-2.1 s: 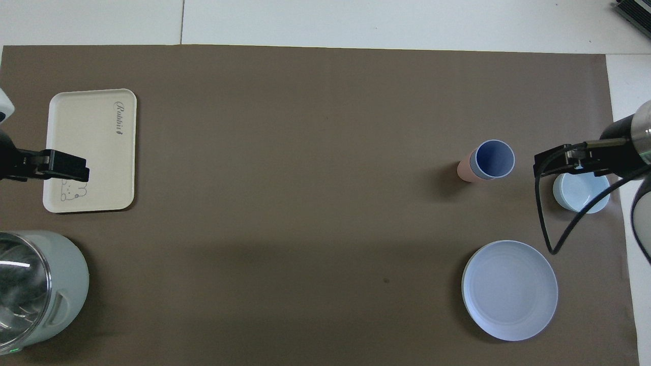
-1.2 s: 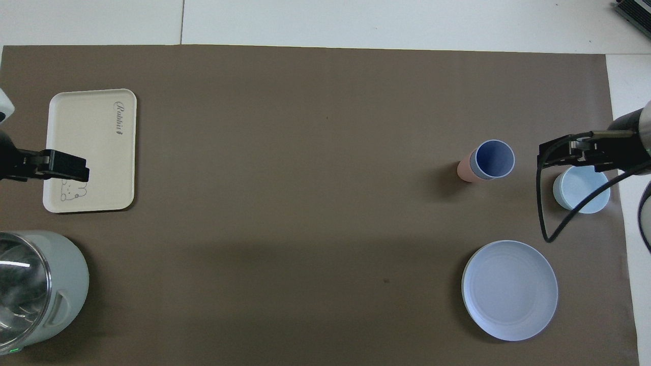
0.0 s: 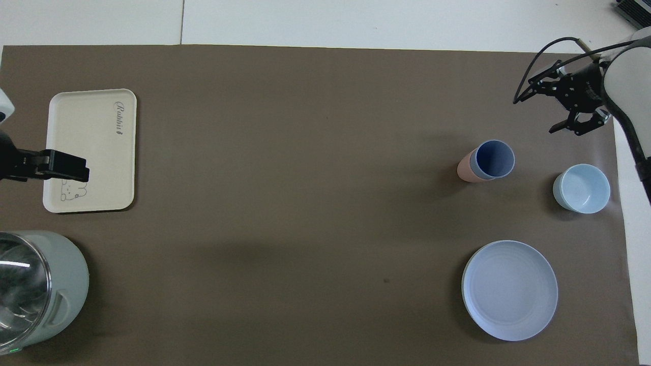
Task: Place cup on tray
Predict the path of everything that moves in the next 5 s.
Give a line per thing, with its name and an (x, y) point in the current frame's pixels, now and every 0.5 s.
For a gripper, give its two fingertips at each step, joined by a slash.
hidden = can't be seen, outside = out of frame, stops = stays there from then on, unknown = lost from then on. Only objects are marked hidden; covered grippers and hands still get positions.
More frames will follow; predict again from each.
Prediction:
blue cup: (487, 162) (487, 162) (487, 162) (483, 167) (460, 168) (426, 160) (380, 155) (340, 153) (319, 147) (321, 143) (321, 141)
pink cup: (479, 165) (479, 165) (479, 165) (477, 168) (458, 167) (428, 160) (386, 158) (348, 159) (327, 155) (330, 151) (331, 149)
robot's left gripper: (82, 174)/(24, 175) (82, 174)/(24, 175) (82, 174)/(24, 175) (82, 174)/(24, 175) (82, 174)/(24, 175) (82, 174)/(24, 175) (82, 174)/(24, 175) (82, 174)/(24, 175) (82, 174)/(24, 175) (141, 179)/(86, 172) (158, 171)/(103, 172)
robot's right gripper: (550, 128)/(523, 99) (516, 158)/(495, 129) (495, 176)/(476, 146) (480, 184)/(463, 153) (456, 189)/(444, 162) (428, 185)/(415, 154) (382, 185)/(373, 151) (349, 184)/(345, 148) (330, 183)/(328, 146) (331, 178)/(330, 141) (331, 177)/(331, 140)

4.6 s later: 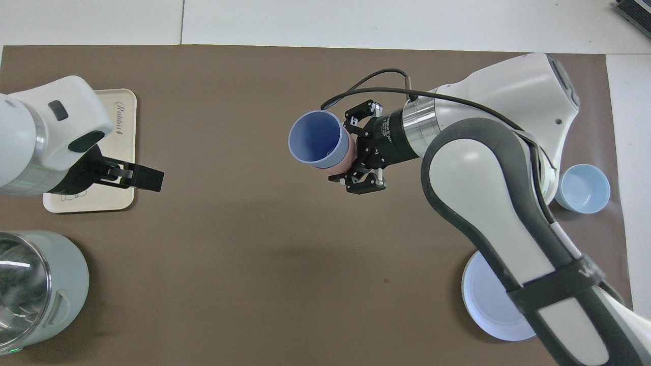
blue cup: (321, 141) (321, 141) (321, 141) (323, 141) (325, 139) (320, 134) (293, 123) (187, 110) (84, 126) (63, 123) (62, 139)
pink cup: (331, 149) (331, 149) (331, 149) (332, 149) (333, 149) (334, 148) (336, 147) (348, 145) (377, 140) (428, 134) (454, 137)
robot's left gripper: (155, 182)/(100, 173) (174, 151)/(122, 161) (260, 116)/(216, 137) (310, 117)/(275, 134) (311, 131)/(300, 136) (304, 138)/(300, 139) (275, 130)/(271, 132) (149, 105)/(146, 107) (44, 125)/(41, 125) (36, 119)/(33, 120) (37, 141)/(35, 142)
robot's right gripper: (331, 177)/(331, 140) (331, 177)/(331, 140) (331, 177)/(331, 140) (332, 177)/(331, 140) (333, 176)/(333, 139) (335, 174)/(335, 136) (335, 177)/(335, 139) (344, 175)/(343, 138) (372, 167)/(370, 132) (419, 158)/(417, 126) (445, 158)/(444, 130)

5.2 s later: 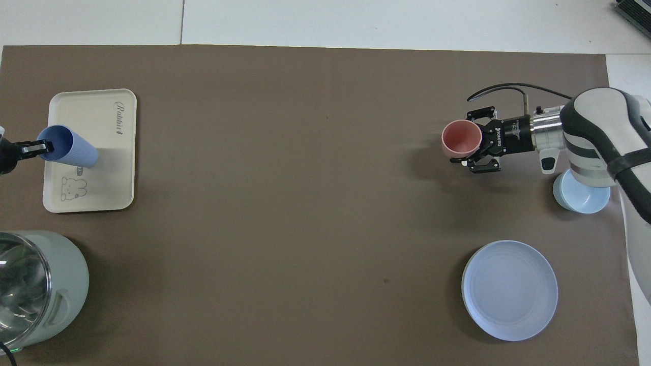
pink cup: (462, 139) (464, 143) (469, 148) stops
robot's left gripper: (46, 145)/(43, 146) (50, 141)/(23, 146) (22, 149)/outside (123, 184)/(76, 172) (133, 178)/(81, 172) (72, 169)/(10, 162) (78, 157)/(20, 148) (80, 166)/(22, 157) stops
robot's right gripper: (449, 160)/(447, 132) (450, 162)/(449, 135) (454, 168)/(452, 140) (470, 171)/(470, 138) (513, 176)/(501, 143) (555, 180)/(522, 162) (543, 165)/(500, 165) (577, 147)/(526, 150) (617, 145)/(561, 146) (625, 163)/(569, 163) (624, 158)/(568, 158)

